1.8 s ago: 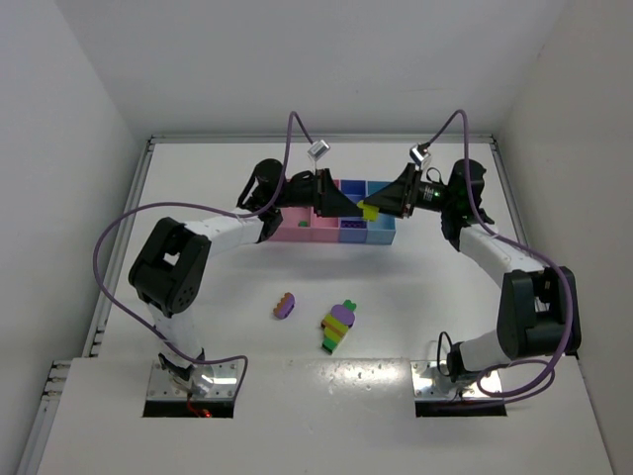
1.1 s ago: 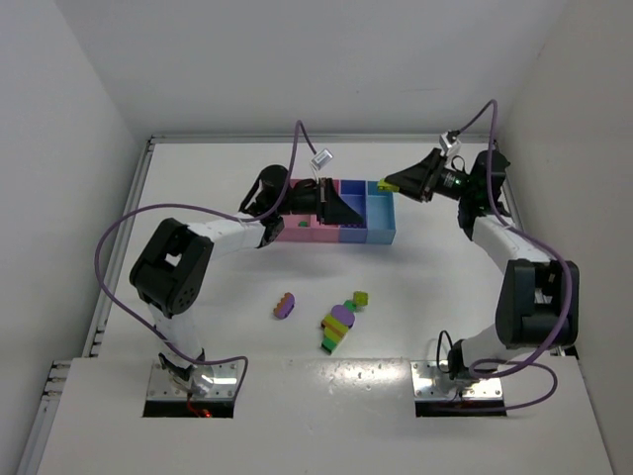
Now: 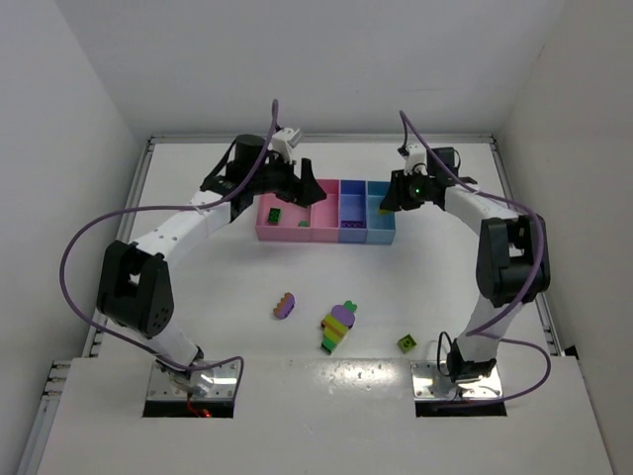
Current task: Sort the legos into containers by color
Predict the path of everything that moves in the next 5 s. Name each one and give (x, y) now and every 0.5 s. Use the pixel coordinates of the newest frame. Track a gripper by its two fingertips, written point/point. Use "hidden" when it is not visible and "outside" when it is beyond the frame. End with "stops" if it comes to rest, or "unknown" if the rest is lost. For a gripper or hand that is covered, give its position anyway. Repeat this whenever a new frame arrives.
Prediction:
flat lime green brick: (386, 209) (377, 218) stops
square lime green brick: (407, 343) (407, 343) (407, 343) (407, 343) (407, 343) (407, 343) (407, 343) (407, 344) (395, 338) (376, 185) (380, 198)
robot's left gripper: (305, 186)/(325, 195) (290, 196)/(312, 205) (282, 197)/(304, 207) (348, 275)/(348, 299) (393, 301)/(383, 321) (410, 327)/(393, 346) (410, 335)/(392, 353) (413, 337)/(400, 350) (399, 342)/(391, 350) (376, 192)/(380, 201) (374, 197)/(380, 203)
robot's right gripper: (383, 205)/(391, 204) (373, 204)/(393, 198) (407, 265)/(417, 247) (439, 284)/(455, 269) (473, 240)/(498, 244) (484, 231)/(505, 241) (484, 226)/(504, 237) (485, 227)/(506, 237) (482, 225)/(502, 234) (461, 216)/(478, 225) (450, 211)/(467, 219)

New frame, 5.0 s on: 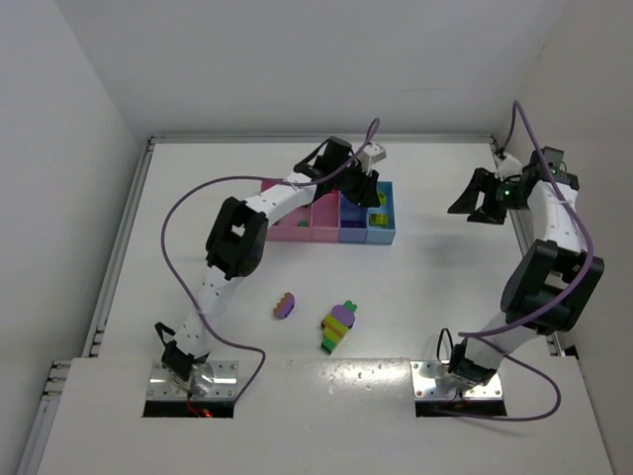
purple half-round brick: (286, 307) (286, 307) (286, 307) (286, 307) (286, 307) (286, 307) (288, 286) (290, 264) (295, 257) hidden hidden
flat orange-brown brick: (281, 303) (281, 303) (281, 303) (281, 303) (281, 303) (281, 303) (284, 281) (288, 259) (294, 251) hidden hidden
robot's left gripper: (374, 198)/(380, 204) (373, 189)/(386, 200) (238, 125)/(261, 125) (195, 183)/(217, 181) (187, 206)/(207, 205) (181, 219)/(202, 217) (187, 230)/(206, 227) (223, 240)/(233, 236) (276, 227)/(280, 227) (287, 242)/(291, 244) (284, 228)/(295, 233)
robot's right gripper: (449, 211)/(467, 218) (430, 213)/(448, 213) (363, 245)/(371, 226) (316, 297)/(308, 275) (302, 305)/(287, 283) (303, 316)/(285, 296) (292, 309)/(287, 302) (300, 273)/(297, 264) (310, 259)/(306, 250) (314, 256)/(310, 246) (316, 237)/(320, 228)

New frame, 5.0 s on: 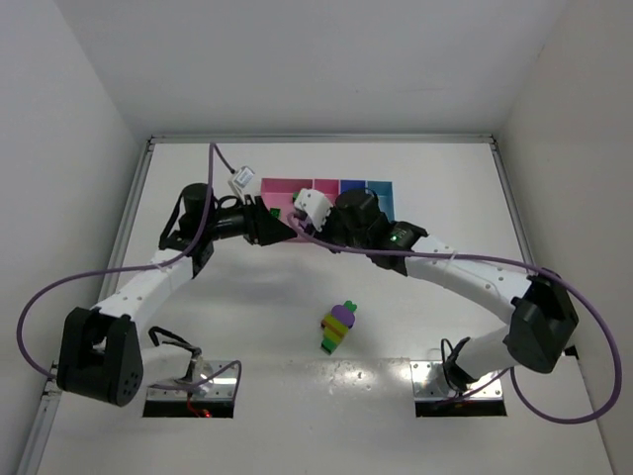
purple half-round brick: hidden (306, 208) (307, 205) (304, 210) (304, 208) (305, 204) (305, 207) (305, 209) (305, 213) (299, 224) (296, 227)
flat orange-brown brick: hidden (312, 206) (313, 202) hidden hidden hidden hidden hidden hidden (306, 223) (302, 227)
robot's left gripper: (286, 228)/(296, 232) (298, 211)/(303, 213) (304, 213)/(308, 216) (305, 211)/(309, 213) (306, 212)/(310, 213) (305, 214)/(310, 216) (305, 214)/(309, 216) (306, 214)/(309, 215) (307, 214)/(309, 215) (296, 221)/(298, 224) (298, 224)/(296, 229)
robot's right gripper: (315, 234)/(319, 225) (309, 221)/(316, 213) (309, 218)/(316, 210) (306, 225)/(313, 217) (309, 221)/(316, 213) (311, 218)/(318, 210) (312, 221)/(319, 214) (311, 224)/(318, 216) (309, 229)/(315, 222) (315, 231)/(337, 205) (314, 244)/(319, 233)

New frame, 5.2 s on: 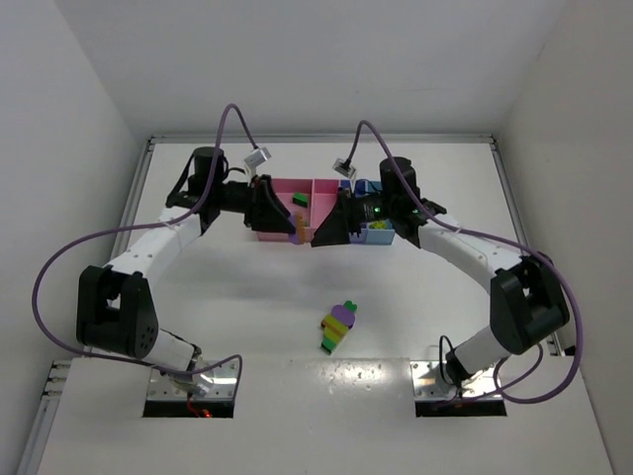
purple half-round brick: (295, 229) (297, 231) (300, 230) (292, 225) (273, 208) (262, 204) (270, 207) (305, 196) (340, 199) (351, 213) (350, 213)
flat orange-brown brick: (301, 229) (303, 231) (308, 230) (327, 226) (355, 208) (340, 198) (329, 208) (321, 216) stops
robot's left gripper: (298, 225)/(296, 229) (301, 228)/(300, 232) (305, 226)/(303, 231) (291, 221)/(293, 225) (270, 201)/(279, 205) (257, 201)/(267, 204) (262, 206)/(272, 208) (308, 187)/(317, 191) (341, 193)/(350, 196) (339, 192)/(361, 197) (257, 153)/(278, 158)
robot's right gripper: (311, 242)/(313, 235) (305, 229)/(308, 219) (304, 227)/(305, 223) (326, 224)/(327, 220) (351, 206)/(356, 202) (335, 192)/(341, 189) (320, 195)/(327, 191) (338, 178)/(358, 169) (403, 210)/(431, 203) (390, 237)/(412, 220) (363, 304)/(354, 272)

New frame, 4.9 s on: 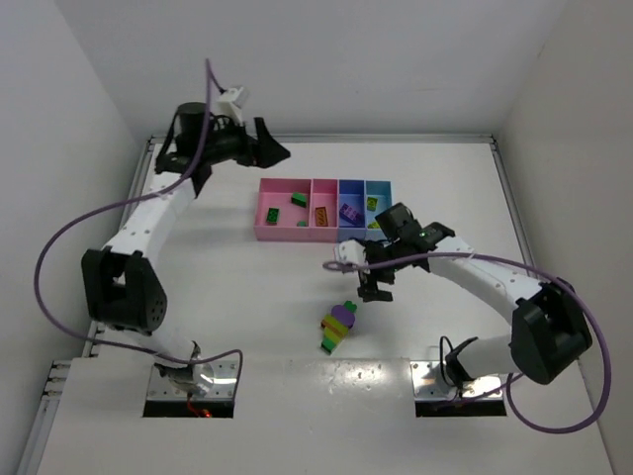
purple oval brick: (343, 316) (343, 316) (343, 317) (342, 320) (332, 300) (327, 287) hidden hidden hidden (315, 286) (316, 288)
lime, brown and green brick stack: (332, 333) (332, 333) (332, 334) (332, 337) (317, 313) (306, 294) (301, 291) (296, 288) (296, 291) (300, 299) (302, 303)
robot's left gripper: (268, 149)/(291, 154) (233, 202)/(251, 204) (222, 203)/(239, 204) (221, 205)/(239, 206) (233, 216)/(251, 219) (275, 253)/(282, 256) (296, 259)/(302, 263) (307, 265)/(312, 269) (316, 272)/(320, 275) (317, 275)/(320, 278) (320, 280)/(322, 283)
robot's right gripper: (363, 299)/(357, 266) (357, 312)/(335, 288) (357, 321)/(336, 306) (350, 317)/(341, 311) (345, 305)/(339, 297) (338, 285)/(336, 274) (332, 274)/(331, 263) (325, 281)/(322, 270) (324, 280)/(320, 270) (327, 286)/(322, 276) (329, 288)/(323, 279)

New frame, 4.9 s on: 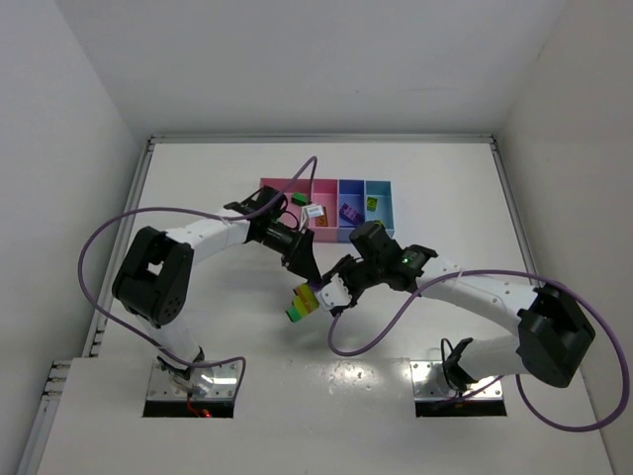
small green brick: hidden hidden hidden (286, 172) (290, 214) (292, 222) stops
purple oval brick: (315, 288) (315, 288) (308, 283) (279, 238) (258, 211) (257, 199) (261, 195) (262, 194) (264, 194) (270, 199) (286, 182)
lime, brown and green brick stack: (302, 303) (301, 303) (294, 298) (273, 259) (257, 234) (260, 222) (265, 218) (265, 217) (267, 217) (270, 222) (318, 233)
robot's left gripper: (320, 279)/(322, 282) (320, 281)/(322, 284) (310, 275)/(312, 280) (268, 225)/(274, 228) (241, 205)/(247, 204) (246, 197)/(249, 193) (252, 191)/(254, 187) (252, 190)/(254, 187) (253, 190)/(256, 187) (254, 190)/(257, 187) (260, 170)/(264, 167)
robot's right gripper: (329, 288)/(323, 278) (334, 284)/(329, 275) (347, 245)/(346, 234) (281, 174)/(286, 167) (285, 211)/(298, 193) (308, 197)/(309, 196) (294, 204)/(294, 216) (277, 209)/(276, 215) (272, 207)/(273, 213) (273, 209)/(273, 212) (313, 239)/(313, 240)

